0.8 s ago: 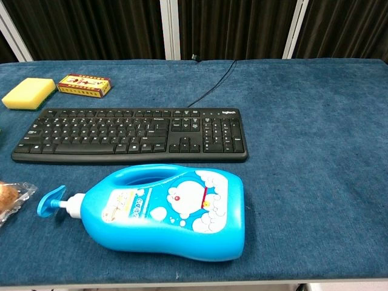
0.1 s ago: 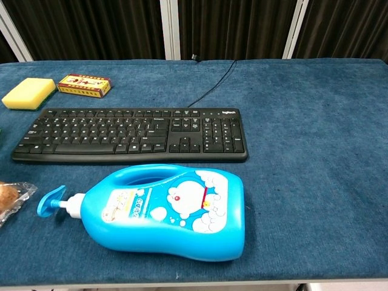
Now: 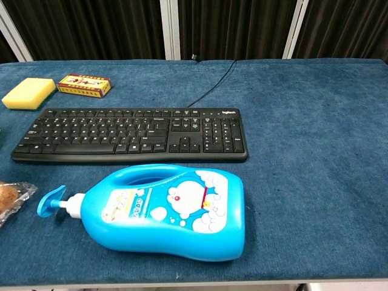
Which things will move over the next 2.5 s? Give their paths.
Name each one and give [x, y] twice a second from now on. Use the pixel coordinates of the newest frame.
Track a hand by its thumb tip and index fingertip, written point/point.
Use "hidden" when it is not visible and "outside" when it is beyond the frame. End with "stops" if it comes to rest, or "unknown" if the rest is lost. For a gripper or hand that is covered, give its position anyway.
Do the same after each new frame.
robot hand: outside [59, 75]/[86, 64] [84, 112]/[107, 102] [87, 120]/[108, 113] [85, 112]/[107, 103] outside

